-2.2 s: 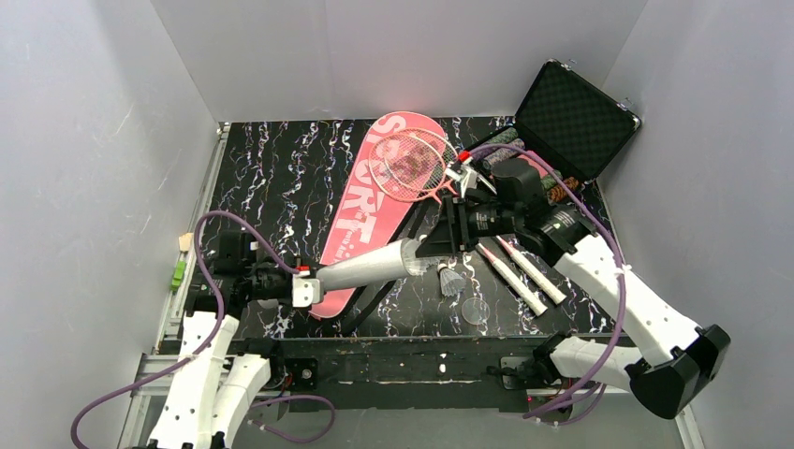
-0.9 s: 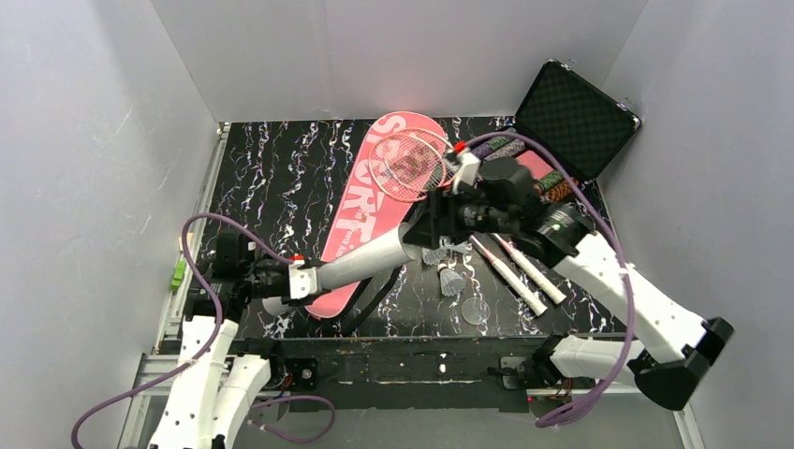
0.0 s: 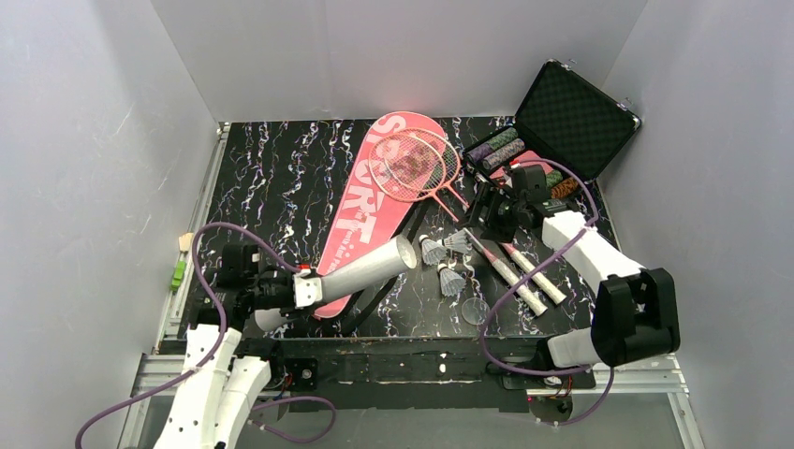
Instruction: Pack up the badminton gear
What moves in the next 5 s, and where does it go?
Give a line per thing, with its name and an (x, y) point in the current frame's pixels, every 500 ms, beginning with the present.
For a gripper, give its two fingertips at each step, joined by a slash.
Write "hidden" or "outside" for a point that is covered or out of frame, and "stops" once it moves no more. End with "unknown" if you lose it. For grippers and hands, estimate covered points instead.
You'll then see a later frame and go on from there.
white shuttlecock: (455, 243) (455, 243) (459, 233) (450, 234) (430, 247) (414, 251) (404, 253) (402, 253) hidden hidden hidden
robot's right gripper: (459, 224)/(481, 235) (454, 229)/(466, 236) (459, 229)/(459, 229) (451, 218)/(451, 218) (433, 240)/(433, 240) (405, 242)/(405, 242) (412, 232)/(424, 232) (414, 250)/(431, 251) (394, 259)/(413, 259) (426, 218)/(448, 224) (422, 243)/(445, 257)

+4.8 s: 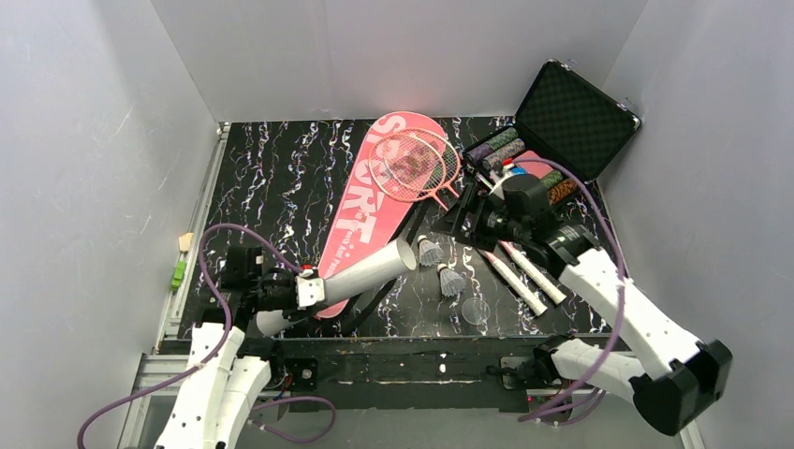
white shuttlecock: (429, 251) (429, 252) (431, 249) (434, 237) (437, 230) (431, 255) (422, 258) (412, 262) hidden hidden hidden
robot's right gripper: (432, 226)/(454, 237) (418, 243)/(440, 257) (419, 237)/(430, 245) (432, 234)/(432, 234) (451, 214)/(451, 214) (436, 255)/(436, 255) (410, 258)/(410, 258) (400, 255)/(412, 253) (422, 250)/(435, 249) (410, 261)/(424, 260) (390, 268)/(406, 267)

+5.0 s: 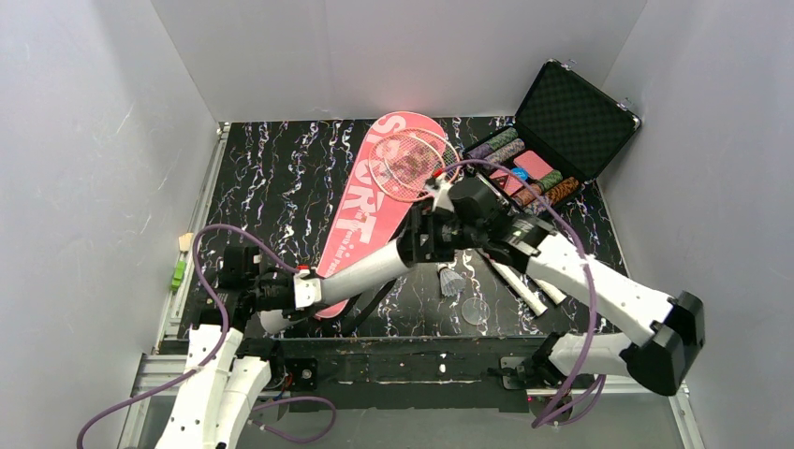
white shuttlecock: (450, 280) (450, 280) (450, 280) (450, 279) (454, 252) (448, 226) (435, 240) (416, 251) (406, 258) (406, 259) hidden
robot's right gripper: (391, 257)/(412, 257) (437, 251)/(459, 258) (439, 280)/(462, 291) (450, 271)/(457, 275) (458, 261)/(458, 261) (454, 215)/(454, 215) (438, 244)/(438, 244) (407, 250)/(407, 250) (417, 244)/(429, 242) (417, 257)/(432, 257) (401, 264)/(416, 263)

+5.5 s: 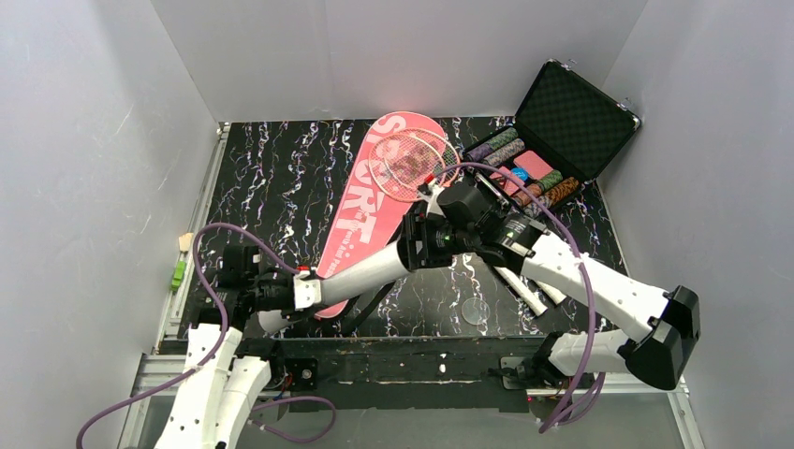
clear round tube lid: (475, 310) (474, 311) (473, 312) (470, 313) (464, 314) (457, 309) (444, 262) (420, 265) (413, 267) stops
robot's right gripper: (388, 266)/(410, 264) (441, 243)/(464, 244) (452, 305)/(475, 304) (457, 311)/(476, 310) (462, 311)/(465, 310) (448, 285)/(448, 285) (436, 266)/(436, 266) (411, 269)/(411, 269) (406, 276)/(406, 276) (402, 274)/(402, 274) (398, 276)/(402, 271)

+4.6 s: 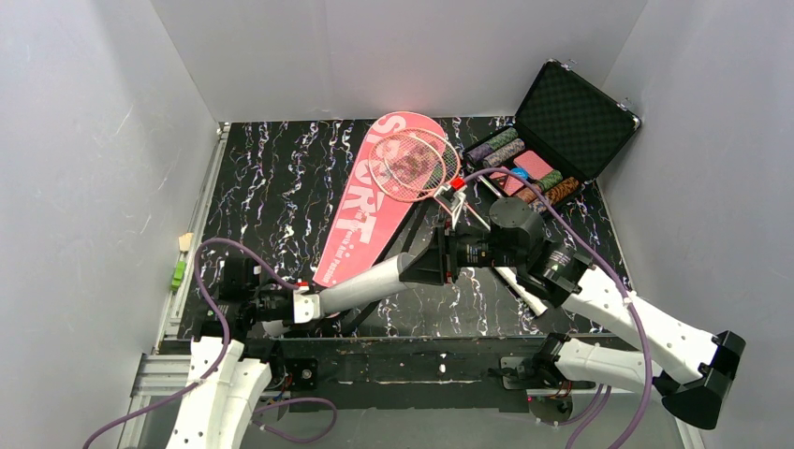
white shuttlecock tube: (342, 296) (342, 296) (341, 295) (341, 293) (333, 283) (310, 261) (286, 239) (274, 226) (282, 228) stops
clear round tube lid: (408, 269) (408, 270) (405, 266) (404, 261) (395, 246) (358, 214) (321, 182) (300, 164) (309, 166) stops
robot's left gripper: (329, 292)/(331, 312) (330, 293)/(331, 313) (329, 292)/(330, 312) (328, 292)/(329, 312) (326, 279)/(330, 298) (281, 223)/(294, 233) (264, 225)/(278, 232) (255, 213)/(285, 230) (331, 224)/(353, 250) (361, 241)/(380, 267) (371, 234)/(384, 252)
robot's right gripper: (398, 274)/(400, 271) (399, 276)/(404, 269) (392, 270)/(398, 264) (389, 268)/(396, 261) (399, 255)/(412, 246) (450, 216)/(473, 219) (457, 232)/(481, 237) (453, 224)/(482, 229) (458, 206)/(488, 210) (460, 215)/(490, 215) (449, 219)/(476, 214)

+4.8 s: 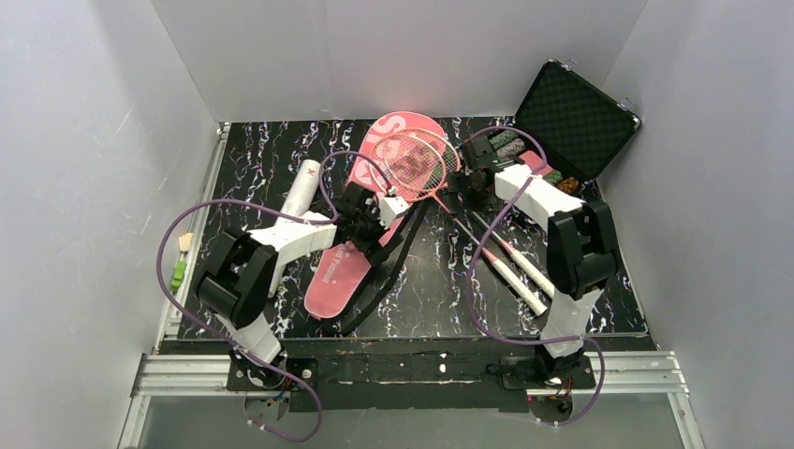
pink racket bag: (375, 211) (373, 209) (369, 207) (364, 205) (361, 205) (360, 205) (359, 211) (359, 211) (359, 211) (358, 210) (354, 206)
pink badminton racket: (453, 220) (454, 220) (453, 220) (459, 215) (466, 214) (470, 213) (460, 217) stops
robot's left gripper: (367, 233)/(386, 259) (375, 239)/(381, 249) (373, 241)/(376, 246) (363, 235)/(365, 238) (360, 233)/(363, 236) (359, 234)/(362, 237) (358, 235)/(361, 238) (356, 234)/(359, 237) (359, 237)/(368, 247) (364, 240)/(365, 241) (356, 217)/(357, 218)
robot's right gripper: (456, 215)/(485, 213) (448, 218)/(473, 211) (457, 220)/(458, 219) (468, 206)/(468, 206) (463, 209)/(472, 206) (463, 211)/(473, 207) (459, 214)/(459, 214) (461, 218)/(461, 218) (462, 214)/(478, 215) (455, 203)/(470, 205) (404, 218)/(428, 224)

